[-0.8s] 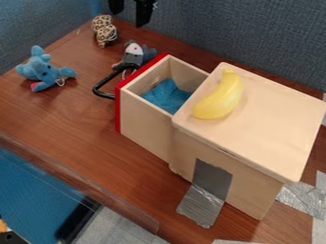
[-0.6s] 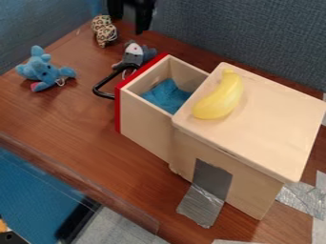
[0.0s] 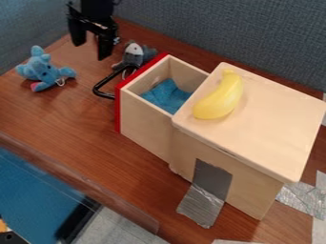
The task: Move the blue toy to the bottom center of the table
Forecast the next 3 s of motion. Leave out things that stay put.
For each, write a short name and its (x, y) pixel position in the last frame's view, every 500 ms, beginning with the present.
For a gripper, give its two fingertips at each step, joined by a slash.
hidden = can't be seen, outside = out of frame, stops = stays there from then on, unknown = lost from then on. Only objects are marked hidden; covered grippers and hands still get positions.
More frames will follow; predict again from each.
blue plush elephant: (44, 70) (44, 70) (45, 70) (47, 72) (51, 81) (56, 101) (61, 121)
black robot gripper: (79, 45)/(102, 59) (47, 52)/(71, 66) (35, 57)/(58, 69) (34, 63)/(48, 71) (38, 75)/(46, 79) (41, 94)/(49, 98) (43, 113)/(52, 118)

